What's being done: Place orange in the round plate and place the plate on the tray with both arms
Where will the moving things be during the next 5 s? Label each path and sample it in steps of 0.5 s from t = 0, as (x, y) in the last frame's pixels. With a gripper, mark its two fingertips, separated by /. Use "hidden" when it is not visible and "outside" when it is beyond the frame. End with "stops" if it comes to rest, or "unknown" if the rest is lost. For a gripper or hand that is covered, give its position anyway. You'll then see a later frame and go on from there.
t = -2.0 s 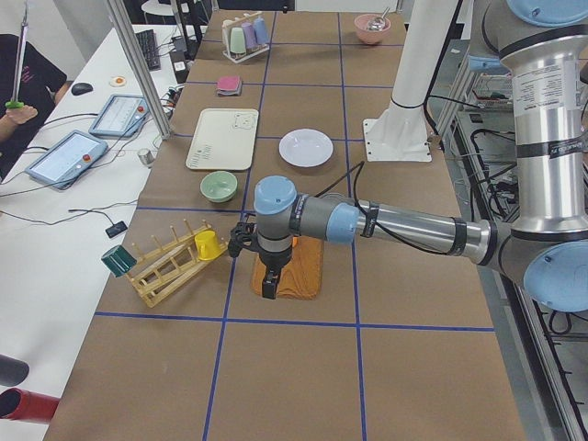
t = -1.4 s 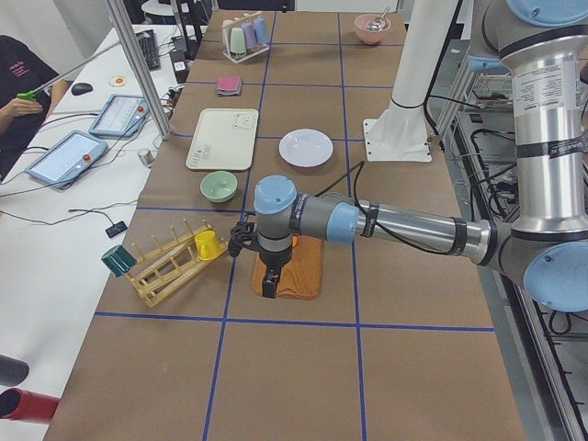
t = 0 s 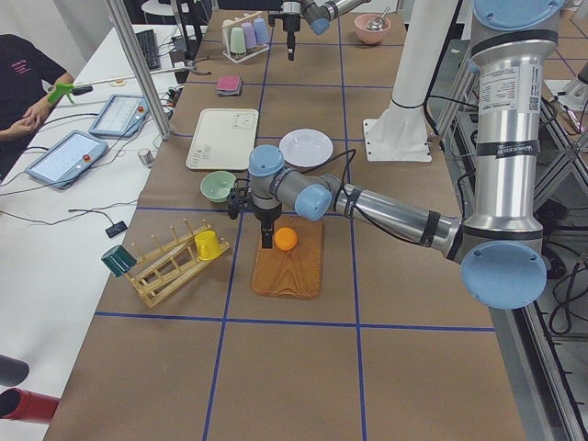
orange: (286, 239) (286, 239) (286, 239) (286, 239) (286, 239) (287, 236) (282, 209) (284, 168) (298, 141) (303, 140) (306, 141)
left gripper: (266, 248)/(268, 240) (273, 245)/(275, 237) (276, 246)/(278, 236) (279, 248)/(280, 236) (282, 250)/(283, 235) (285, 246)/(286, 231) (282, 219)/(282, 204) (284, 177)/(284, 164) (300, 150)/(298, 137) (305, 148)/(303, 136) (306, 148)/(305, 136)
right gripper: (290, 61)/(291, 56) (301, 80)/(302, 75) (303, 84)/(304, 79) (305, 86)/(306, 81) (306, 88)/(307, 83) (307, 89)/(308, 83) (305, 97)/(306, 91) (302, 110)/(304, 104) (300, 121)/(302, 116) (304, 128)/(306, 122) (306, 132)/(307, 126)

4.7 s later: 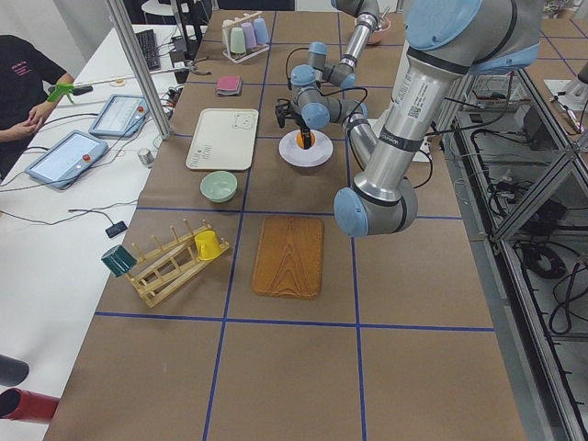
orange: (305, 140) (307, 141) (310, 143) (311, 145) (308, 152) (306, 158) (304, 163) (289, 156) (261, 145) (233, 134) (226, 133)
round white plate: (306, 147) (306, 149) (305, 150) (305, 152) (304, 155) (304, 157) (303, 156) (291, 149) (266, 138) (240, 127) (233, 127)
left gripper: (307, 148)/(305, 135) (306, 148)/(304, 136) (305, 149)/(304, 137) (304, 149)/(303, 138) (301, 148)/(301, 137) (299, 147)/(299, 137) (297, 146)/(297, 136) (291, 152)/(291, 143) (277, 167)/(279, 158) (264, 182)/(266, 174) (261, 185)/(264, 177)
right gripper: (305, 130)/(307, 125) (306, 132)/(308, 127) (308, 134)/(309, 129) (309, 136)/(310, 131) (308, 137)/(309, 132) (308, 136)/(308, 131) (307, 134)/(308, 129) (297, 127)/(299, 123) (277, 118)/(279, 118) (257, 109)/(260, 112) (252, 109)/(255, 113)

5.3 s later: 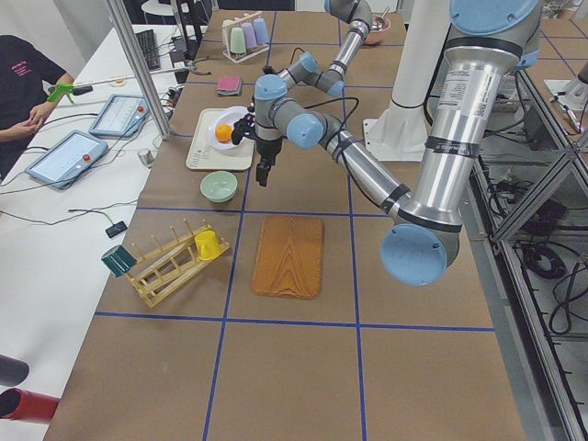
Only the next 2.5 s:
left gripper: (261, 186)/(264, 177) (260, 187)/(263, 178) (260, 191)/(263, 182) (261, 204)/(264, 196) (265, 230)/(269, 221) (270, 255)/(274, 246)
right gripper: (251, 110)/(254, 114) (254, 91)/(258, 95) (258, 71)/(263, 73) (262, 51)/(266, 48) outside outside

